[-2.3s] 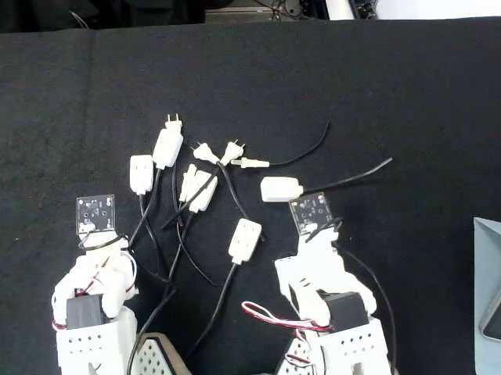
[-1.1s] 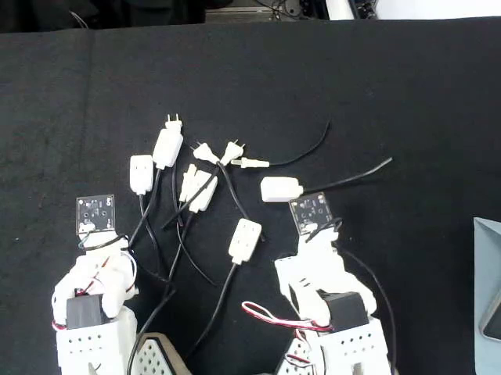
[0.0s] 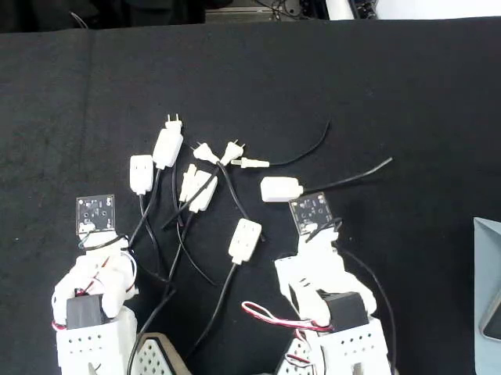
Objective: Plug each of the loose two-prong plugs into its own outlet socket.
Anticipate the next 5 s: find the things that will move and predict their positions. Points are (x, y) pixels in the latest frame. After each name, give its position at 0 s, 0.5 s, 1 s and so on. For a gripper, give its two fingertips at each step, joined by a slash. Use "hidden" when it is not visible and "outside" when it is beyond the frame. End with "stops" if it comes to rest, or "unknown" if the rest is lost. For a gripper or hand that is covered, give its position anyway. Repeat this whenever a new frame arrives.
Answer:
white two-prong plug with black cord: (252, 163) (252, 163) (252, 163) (252, 163) (252, 163) (252, 163) (252, 163) (254, 163) (264, 164) (287, 198) (306, 242)
right gripper: (297, 237)/(305, 235) (298, 222)/(309, 222) (281, 191)/(295, 195) (264, 159)/(282, 168) (252, 150)/(269, 165) (251, 154)/(264, 171) (252, 156)/(261, 171) (255, 158)/(261, 168) (262, 157)/(270, 161) (283, 190)/(293, 188) (302, 231)/(315, 224)

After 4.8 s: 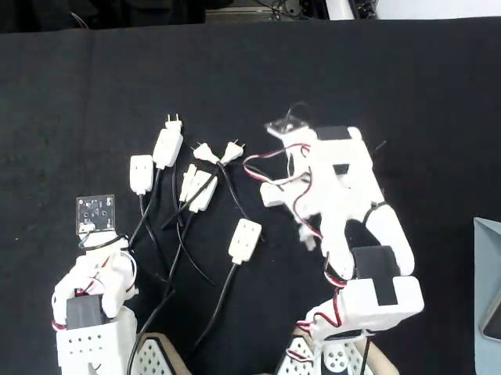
white two-prong plug with black cord: (308, 237) (305, 248) (303, 246) (302, 245) (302, 245) (302, 245) (302, 245) (305, 244) (308, 243) (308, 235) (307, 198)
right gripper: (304, 228)/(313, 223) (300, 234)/(317, 224) (294, 231)/(313, 223) (292, 228)/(310, 221) (293, 227)/(311, 220) (291, 227)/(310, 221) (290, 229)/(309, 223) (294, 229)/(309, 224) (298, 230)/(308, 225) (300, 223)/(310, 219) (302, 190)/(312, 186)

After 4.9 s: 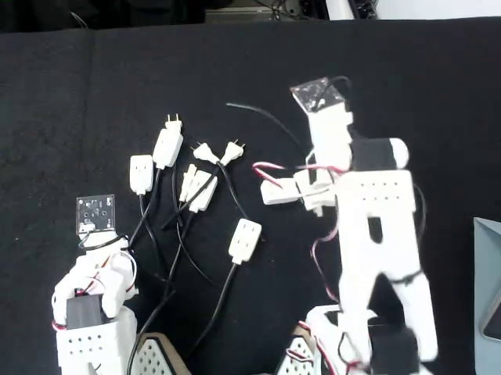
white two-prong plug with black cord: (316, 203) (270, 180) (204, 197) (180, 211) (205, 198) (255, 182) (277, 190) (288, 192) (283, 192) (278, 191) (279, 157)
white outlet socket with black cord: (282, 191) (282, 191) (282, 191) (282, 191) (282, 191) (282, 190) (281, 189) (282, 190) (281, 189) (280, 192) (283, 162)
left gripper: (106, 228)/(114, 228) (85, 198)/(94, 198) (96, 174)/(125, 168) (136, 180)/(174, 180) (139, 187)/(180, 191) (122, 190)/(162, 188) (117, 199)/(154, 193) (114, 202)/(151, 195) stops
right gripper: (312, 193)/(321, 190) (266, 177)/(276, 173) (199, 202)/(207, 195) (179, 217)/(188, 209) (208, 204)/(217, 197) (256, 187)/(266, 183) (275, 190)/(285, 188) (283, 188)/(293, 187) (278, 189)/(289, 187) (274, 188)/(284, 185) (274, 154)/(284, 152)

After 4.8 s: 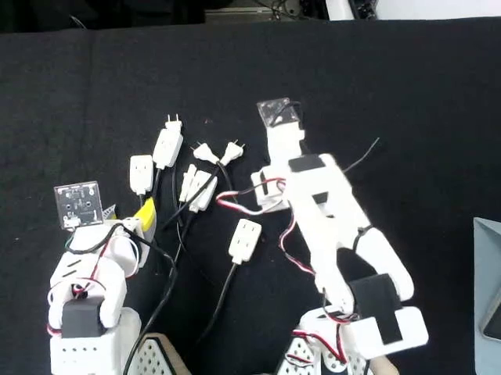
white two-prong plug with black cord: (277, 188) (281, 109) (265, 104) (255, 102) stops
white outlet socket with black cord: (280, 193) (287, 116) (274, 111) (266, 109) stops
white two-prong plug with black cord: (232, 153) (232, 153) (232, 153) (232, 153) (232, 153) (232, 153) (232, 153) (232, 153) (231, 153) (227, 152) (219, 148)
right gripper: (272, 185)/(283, 183) (276, 108)/(287, 105) (261, 103)/(271, 100) (249, 102)/(264, 95) (246, 105)/(267, 95) (237, 120)/(256, 107) (229, 151)/(245, 136) (227, 165)/(240, 148) (225, 162)/(238, 146) (222, 160)/(233, 145) (215, 156)/(226, 143)

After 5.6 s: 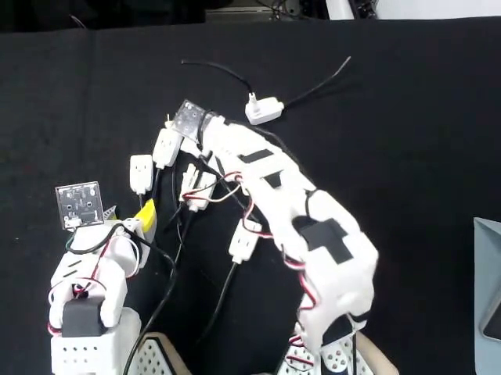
white two-prong plug with black cord: (209, 144) (209, 144) (211, 142) (239, 141) (266, 141) (296, 172) (315, 191) (314, 192) (314, 193) (312, 201) (314, 221)
white two-prong plug with black cord: (190, 146) (190, 147) (193, 146) (213, 139) (233, 131) (259, 162) (275, 180) stops
right gripper: (207, 152)/(217, 138) (209, 158)/(221, 142) (204, 144)/(214, 136) (230, 141)/(240, 134) (256, 138)/(266, 133) (296, 152)/(311, 152) (318, 166)/(336, 164) (316, 183)/(329, 170) (314, 204)/(321, 185) (312, 208)/(318, 193) (316, 213)/(327, 202)

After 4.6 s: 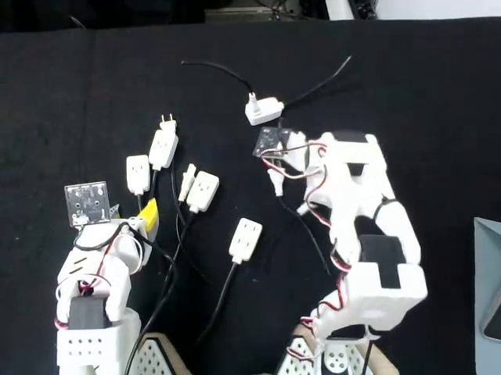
white two-prong plug with black cord: (312, 203) (315, 225) (314, 226) (313, 226) (312, 226) (312, 226) (311, 226) (308, 229) (315, 223) (315, 193) (297, 205)
white two-prong plug with black cord: (276, 180) (278, 180) (279, 180) (278, 179) (277, 177) (275, 176) (275, 176) (275, 176) (276, 173) (276, 162) hidden
right gripper: (312, 208)/(318, 195) (317, 214)/(329, 204) (309, 229)/(316, 214) (306, 234)/(312, 218) (307, 234)/(312, 218) (308, 234)/(313, 218) (308, 233)/(312, 220) (307, 234)/(311, 223) (314, 227)/(319, 218) (313, 197)/(321, 189) (294, 208)/(302, 201)

